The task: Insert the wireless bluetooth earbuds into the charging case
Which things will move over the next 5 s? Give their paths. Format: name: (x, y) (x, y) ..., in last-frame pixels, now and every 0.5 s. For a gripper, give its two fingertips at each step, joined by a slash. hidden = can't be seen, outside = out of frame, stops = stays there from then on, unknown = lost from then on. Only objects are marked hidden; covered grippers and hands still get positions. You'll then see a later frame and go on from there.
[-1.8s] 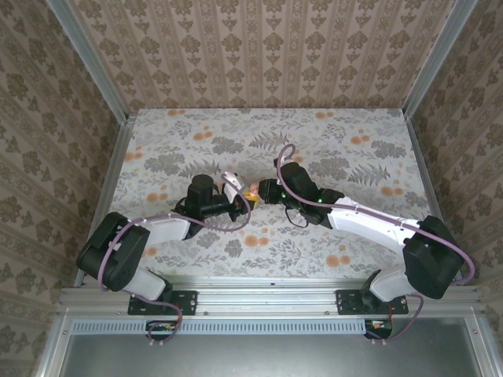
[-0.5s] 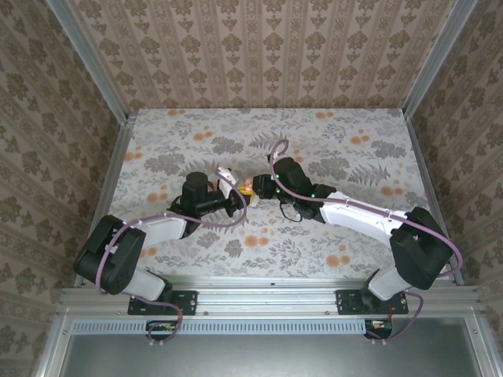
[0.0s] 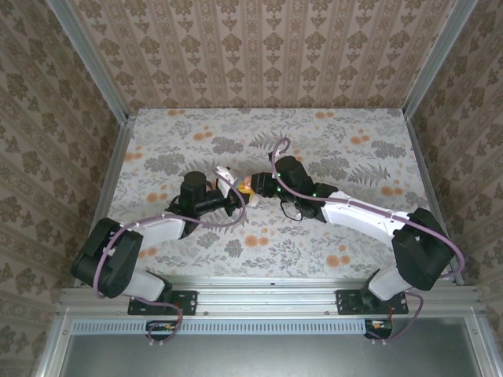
pink charging case: (250, 182) (251, 181) (252, 180) (252, 180) (253, 180) (255, 183) (256, 185) stops
robot's right gripper: (253, 180)/(261, 180) (264, 174)/(277, 173) (278, 168)/(294, 163) (273, 187)/(283, 168) (272, 200)/(274, 176) (261, 199)/(260, 177) (261, 203)/(258, 184) (265, 203)/(261, 186) (267, 199)/(264, 183) (265, 195)/(263, 185) (264, 198)/(262, 187)

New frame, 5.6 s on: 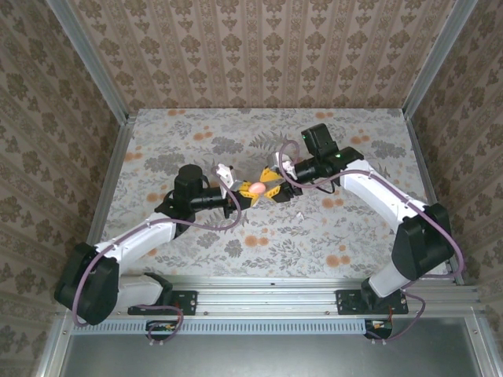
pink charging case: (257, 188) (258, 189) (258, 190) (275, 189) (296, 195) (314, 197) (325, 199) (327, 199) (326, 199) hidden hidden
robot's left gripper: (257, 191)/(258, 195) (258, 192)/(259, 196) (258, 192)/(259, 197) (251, 179)/(258, 193) (237, 173)/(251, 184) (234, 188)/(248, 196) (235, 189)/(249, 195) (228, 187)/(241, 192) (227, 189)/(241, 193) (227, 183)/(241, 188) (234, 190)/(248, 197)
robot's right gripper: (264, 196)/(261, 182) (260, 195)/(258, 187) (260, 193)/(259, 189) (276, 190)/(275, 186) (299, 197)/(299, 193) (315, 197)/(316, 194) (328, 199)/(329, 197) (327, 197)/(330, 193) (327, 194)/(331, 189) (320, 181)/(329, 175) (296, 195)/(306, 190)

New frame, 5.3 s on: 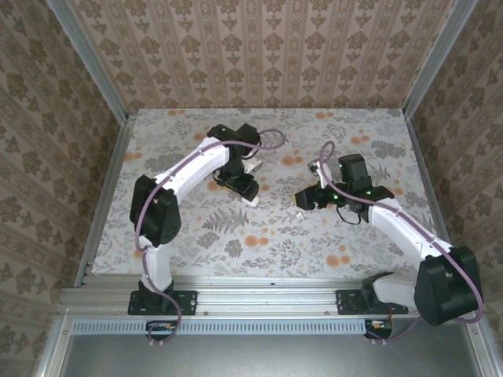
white charging case: (251, 200) (251, 200) (251, 200) (250, 199) (248, 199) (245, 198) hidden (259, 209) (262, 209) stops
robot's left gripper: (233, 191)/(248, 199) (240, 193)/(255, 202) (241, 195)/(257, 204) (241, 199)/(257, 208) (243, 199)/(254, 206) (240, 200)/(251, 207) (247, 210)/(255, 220) (255, 205)/(260, 219) (260, 204)/(264, 218) stops
robot's right gripper: (293, 197)/(302, 192) (299, 204)/(309, 199) (303, 208)/(313, 201) (305, 209)/(315, 203) (306, 209)/(317, 203) (315, 203)/(325, 199) (305, 200)/(317, 201) (291, 201)/(299, 204) (278, 204)/(285, 207) (266, 204)/(272, 207) (265, 207)/(269, 209)

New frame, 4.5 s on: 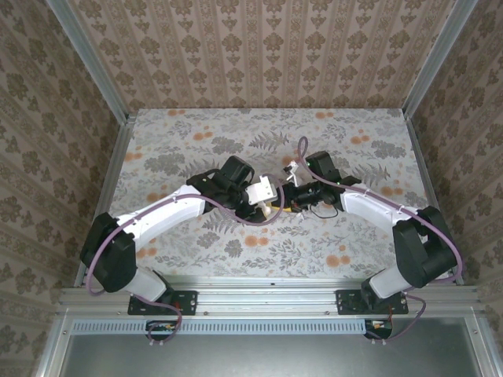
robot's left gripper: (260, 202)/(264, 216) (261, 201)/(266, 215) (261, 200)/(266, 217) (256, 186)/(261, 206) (258, 197)/(257, 215) (260, 205)/(257, 223) (263, 209)/(260, 221) (262, 213)/(261, 218) (263, 211)/(262, 215) (265, 204)/(265, 207) (266, 200)/(266, 204)
robot's right gripper: (266, 204)/(272, 207) (265, 207)/(269, 209) (266, 208)/(268, 208) (274, 204)/(276, 203) (280, 206)/(280, 203) (277, 215)/(276, 212) (274, 218)/(273, 215) (274, 218)/(273, 215) (287, 207)/(288, 193) (281, 208)/(281, 193) (275, 204)/(275, 197)

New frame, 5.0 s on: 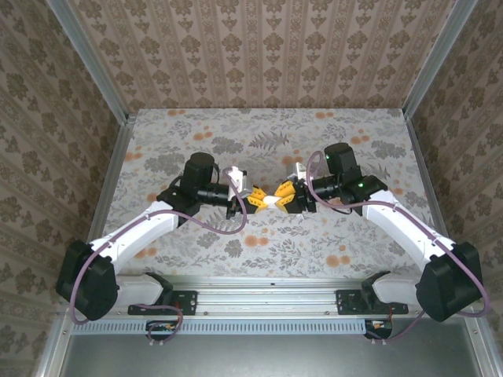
white charging case: (271, 202) (270, 202) (270, 203) (270, 202) (270, 202) (271, 201) (272, 198) (261, 193) (232, 184) (206, 176) (193, 174)
robot's left gripper: (266, 200)/(266, 204) (265, 198)/(265, 210) (269, 200)/(268, 210) (269, 199)/(269, 211) (270, 201)/(270, 207) (270, 201)/(269, 207) (269, 202)/(269, 207) (261, 198)/(261, 203) (231, 188)/(234, 191) (202, 177)/(205, 179) (194, 180)/(198, 181)
robot's right gripper: (275, 204)/(275, 197) (276, 203)/(275, 197) (276, 203)/(275, 198) (276, 204)/(275, 198) (276, 203)/(275, 197) (276, 201)/(276, 189) (280, 189)/(282, 177) (281, 187)/(283, 175) (266, 177)/(271, 171) (249, 176)/(259, 176) (238, 167)/(250, 174)

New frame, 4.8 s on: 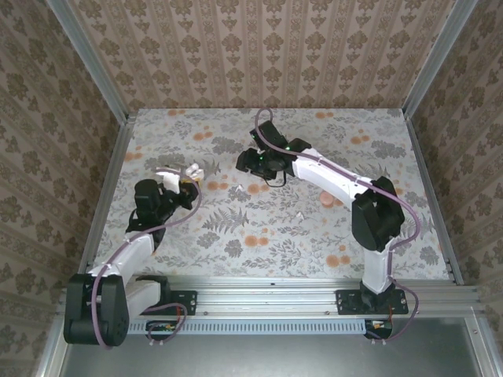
white charging case: (194, 174) (193, 174) (192, 174) (190, 174) (190, 174) (195, 176) (208, 182) (226, 189) (243, 194) (246, 191) (249, 188)
white earbud: (239, 188) (239, 188) (239, 188) (239, 188) (239, 188) (239, 188) hidden hidden hidden hidden (255, 177)
robot's left gripper: (194, 179)/(198, 180) (193, 180)/(197, 181) (192, 180)/(196, 181) (191, 180)/(194, 181) (189, 180)/(193, 181) (189, 180)/(193, 181) (195, 183)/(199, 183) (229, 196)/(232, 199) (243, 196)/(245, 199) (247, 192)/(249, 196) (249, 191)/(251, 195)
robot's right gripper: (241, 167)/(255, 172) (233, 176)/(242, 184) (237, 185)/(244, 191) (239, 187)/(245, 193) (241, 185)/(245, 189) (242, 184)/(245, 187) (251, 185)/(254, 187) (262, 184)/(265, 186) (265, 173)/(269, 173) (260, 175)/(264, 174) (256, 178)/(260, 177)

